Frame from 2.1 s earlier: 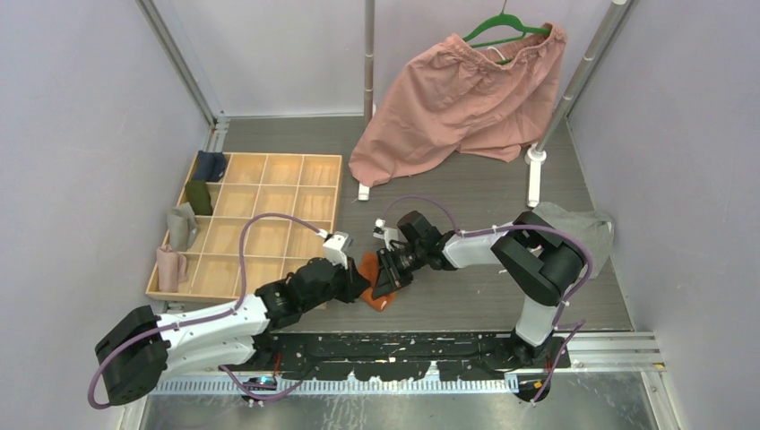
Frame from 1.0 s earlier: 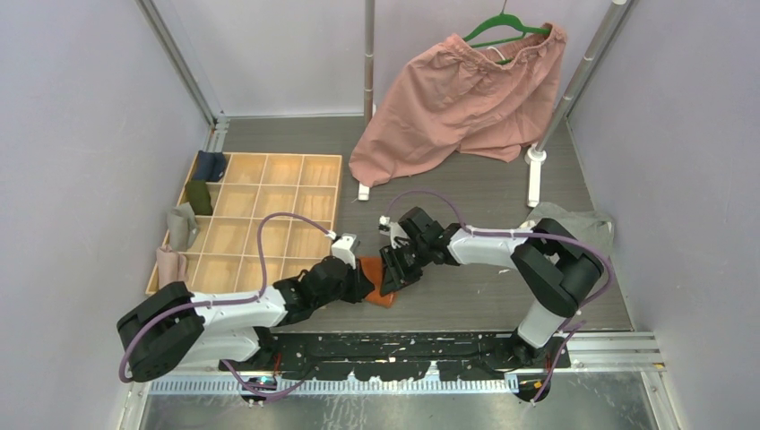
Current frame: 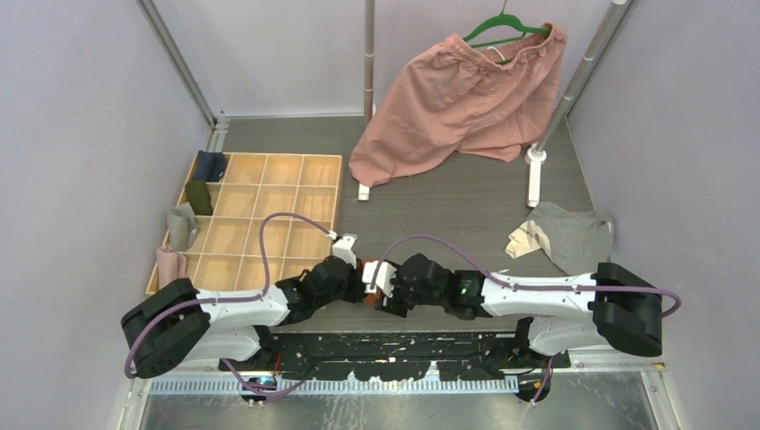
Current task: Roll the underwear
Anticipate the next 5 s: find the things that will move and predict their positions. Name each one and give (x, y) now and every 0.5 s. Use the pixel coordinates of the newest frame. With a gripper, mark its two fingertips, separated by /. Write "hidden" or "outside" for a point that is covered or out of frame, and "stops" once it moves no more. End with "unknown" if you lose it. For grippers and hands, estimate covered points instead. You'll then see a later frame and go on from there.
robot's left gripper: (373, 285)/(373, 285) (374, 285)/(374, 285) (374, 285)/(374, 285) (356, 272)/(356, 272) (347, 274)/(347, 274) (352, 280)/(352, 280) (360, 281)/(360, 281) (366, 279)/(366, 279) stops
robot's right gripper: (380, 303)/(383, 280) (384, 310)/(382, 288) (382, 298)/(382, 292) (377, 301)/(378, 297) (369, 300)/(371, 297) (369, 297)/(371, 295) (372, 294)/(374, 294) (373, 293)/(377, 293) (391, 287)/(402, 284) (388, 297)/(397, 281) (382, 303)/(386, 283)

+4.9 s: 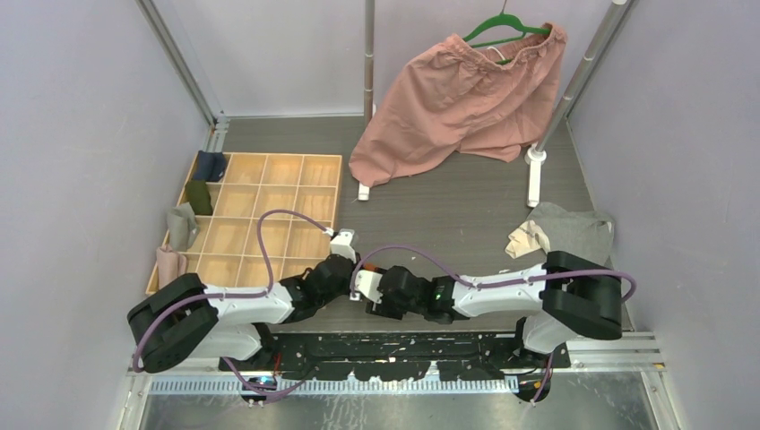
orange underwear: (373, 283) (372, 283) (369, 285) (368, 287) (364, 286) (363, 286) (364, 286) (366, 287) (367, 287) (367, 282) (367, 247)
robot's left gripper: (371, 276)/(371, 276) (371, 276)/(371, 276) (369, 273)/(369, 273) (367, 280)/(367, 280) (361, 283)/(361, 283) (360, 283)/(361, 283) (360, 283)/(360, 283) (361, 282)/(362, 282) (362, 281)/(362, 281) (357, 276)/(359, 276) (313, 246)/(333, 245)
robot's right gripper: (382, 303)/(386, 283) (382, 289)/(382, 286) (372, 299)/(374, 294) (371, 299)/(374, 296) (368, 300)/(372, 297) (371, 309)/(385, 297) (380, 290)/(403, 270) (365, 297)/(382, 276) (361, 295)/(371, 282) (364, 288)/(365, 287) (366, 245)/(371, 243)

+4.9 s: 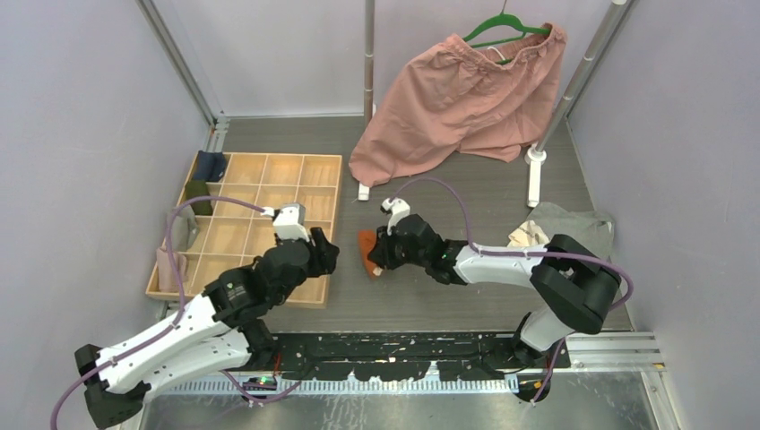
orange underwear: (370, 253) (339, 198) (327, 166) (326, 148) (325, 158) (320, 168) (315, 168) stops
robot's left gripper: (318, 248)/(337, 248) (285, 247)/(314, 245) (271, 248)/(301, 246) (267, 249)/(297, 246) (268, 249)/(298, 247) (268, 250)/(298, 248) (267, 250)/(298, 248) (267, 251)/(298, 249) (273, 257)/(303, 255) (300, 264)/(328, 264) (319, 265)/(346, 266)
robot's right gripper: (370, 256)/(374, 254) (326, 180)/(331, 179) (329, 170)/(333, 169) (326, 150)/(331, 148) (327, 163)/(331, 161) (318, 174)/(323, 171) (311, 176)/(318, 173) (308, 177)/(322, 170) (326, 156)/(345, 148) (435, 191)/(463, 194) (517, 220)/(541, 239)

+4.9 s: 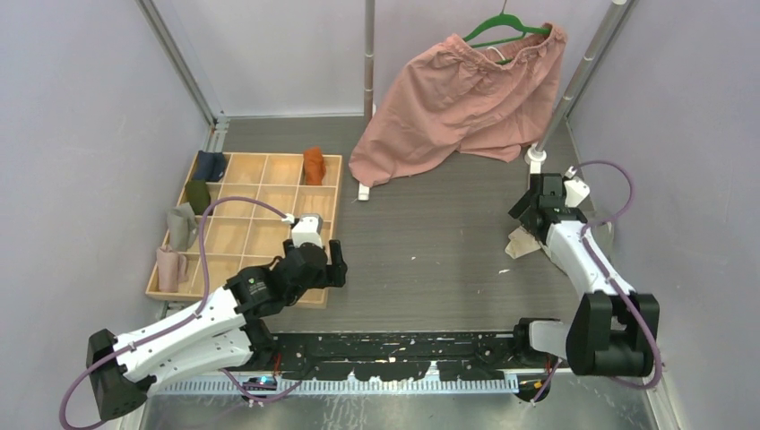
grey underwear with cream waistband: (566, 239) (548, 242) (501, 249) (455, 257) (425, 261) (426, 261) (428, 259) (430, 244) (433, 247) (428, 258) (429, 270)
robot's left gripper: (318, 265)/(345, 266) (321, 269)/(347, 270) (318, 272)/(345, 272) (312, 270)/(339, 269) (333, 271)/(359, 271) (369, 254)/(393, 253) (390, 250)/(391, 250) (390, 224)/(390, 224) (375, 217)/(375, 217) (377, 213)/(377, 213) (383, 187)/(405, 194)
robot's right gripper: (520, 216)/(544, 236) (509, 239)/(521, 248) (475, 244)/(475, 244) (407, 298)/(424, 297) (446, 253)/(472, 261) (428, 224)/(448, 230) (435, 230)/(436, 230) (457, 211)/(457, 211) (470, 226)/(470, 226) (468, 243)/(469, 243) (469, 232)/(493, 237)

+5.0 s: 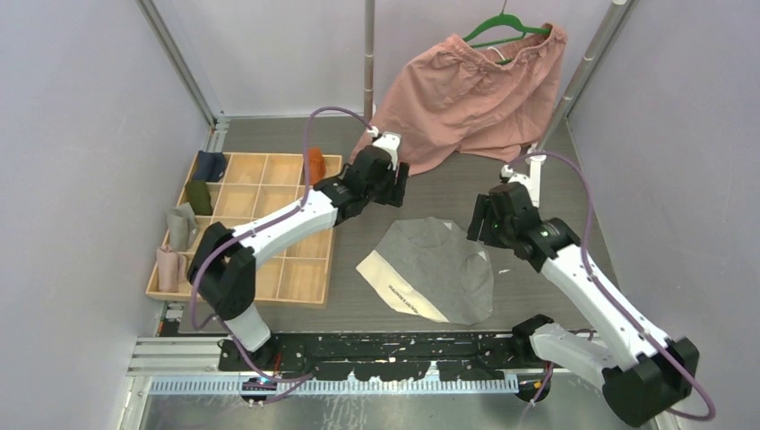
grey underwear with cream waistband: (430, 271) (430, 271) (432, 265) (441, 239) (441, 239) (435, 248) (423, 257) (410, 263) (404, 264) stops
robot's left gripper: (382, 186)/(404, 192) (393, 260)/(396, 261) (401, 251)/(401, 251) (422, 212)/(422, 212) (428, 242)/(428, 242) (424, 269)/(424, 269) (390, 292)/(391, 292) (374, 287)/(375, 287) (367, 279)/(367, 279) (368, 257)/(376, 259) (411, 198)/(430, 200)
robot's right gripper: (470, 231)/(494, 235) (461, 250)/(474, 252) (458, 251)/(472, 254) (457, 252)/(473, 256) (457, 246)/(472, 251) (456, 235)/(474, 240) (446, 230)/(467, 234) (426, 217)/(448, 217) (428, 220)/(442, 221) (436, 226)/(436, 226) (443, 249)/(443, 249)

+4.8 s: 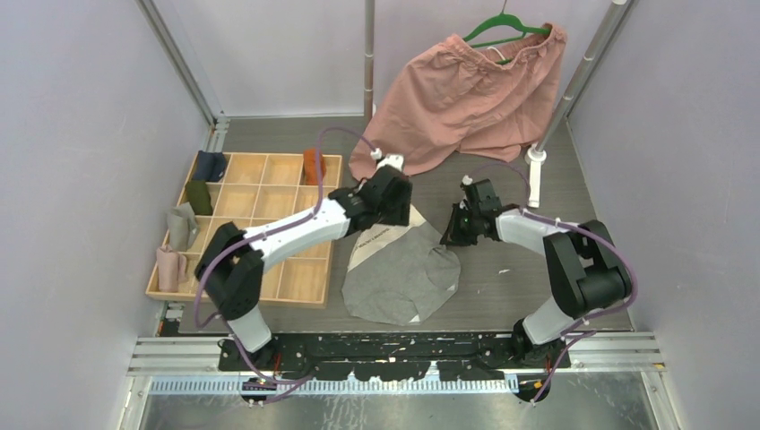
grey underwear with cream waistband: (401, 266) (401, 270) (402, 271) (406, 253) (410, 236) (399, 224) (388, 244) (407, 263) (417, 259) (427, 255) (417, 253)
robot's left gripper: (388, 214)/(406, 216) (408, 214)/(426, 216) (410, 212)/(427, 214) (420, 211)/(420, 211) (424, 192)/(424, 192) (381, 152)/(381, 152) (422, 181)/(422, 181) (455, 213)/(455, 213) (473, 205)/(474, 205) (468, 201)/(468, 201) (437, 188)/(437, 188)
robot's right gripper: (442, 242)/(442, 242) (443, 248)/(443, 248) (443, 249)/(443, 249) (445, 245)/(445, 245) (434, 226)/(434, 226) (385, 209)/(385, 209) (441, 235)/(441, 235) (466, 263)/(466, 263) (480, 251)/(480, 251) (459, 247)/(459, 247) (422, 237)/(422, 237)

